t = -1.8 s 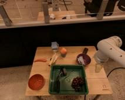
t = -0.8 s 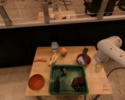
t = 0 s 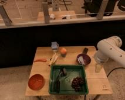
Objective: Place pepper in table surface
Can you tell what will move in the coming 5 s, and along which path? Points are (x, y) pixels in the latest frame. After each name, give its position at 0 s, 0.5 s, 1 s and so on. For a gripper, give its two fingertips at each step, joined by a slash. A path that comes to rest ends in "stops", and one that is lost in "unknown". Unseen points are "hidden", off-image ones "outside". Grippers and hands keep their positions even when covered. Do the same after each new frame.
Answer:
robot's right gripper: (97, 72)/(93, 58) (96, 72)/(92, 58) (84, 74)/(79, 60) (73, 77)/(66, 63) (69, 78)/(62, 65) (69, 76)/(62, 63) (67, 65)/(60, 53) (62, 57)/(56, 47) (62, 56)/(55, 46) (61, 56)/(55, 46) (57, 52)/(52, 42)

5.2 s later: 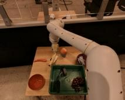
robot's right gripper: (55, 51)/(51, 41) (51, 51)/(47, 40) (46, 52)/(42, 42) (46, 53)/(41, 43) (46, 53)/(42, 43) (46, 56)/(41, 47) (45, 58)/(40, 50) (45, 60)/(40, 52) (45, 62)/(40, 54) (45, 64)/(40, 55) (45, 64)/(40, 57)

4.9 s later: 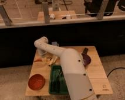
red chili pepper: (41, 60) (41, 60) (41, 60) (41, 61) (41, 63) (41, 62) (41, 59) (43, 54) (44, 52) (42, 53) (42, 56)
robot's right gripper: (45, 64)/(40, 56) (44, 64)/(41, 58) (44, 64)/(41, 58) (45, 65)/(41, 59) (44, 64)/(42, 60) (44, 63)/(42, 60) (44, 61)/(42, 57) (47, 55)/(45, 51) (48, 53)/(46, 49) (46, 54)/(45, 49) (45, 57)/(43, 53)

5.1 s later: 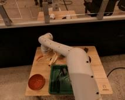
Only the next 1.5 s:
red chili pepper: (42, 57) (42, 60) (42, 61) (42, 62)
robot's right gripper: (45, 58)/(43, 54) (45, 61)/(43, 57) (46, 64)/(42, 56) (46, 64)/(42, 56)

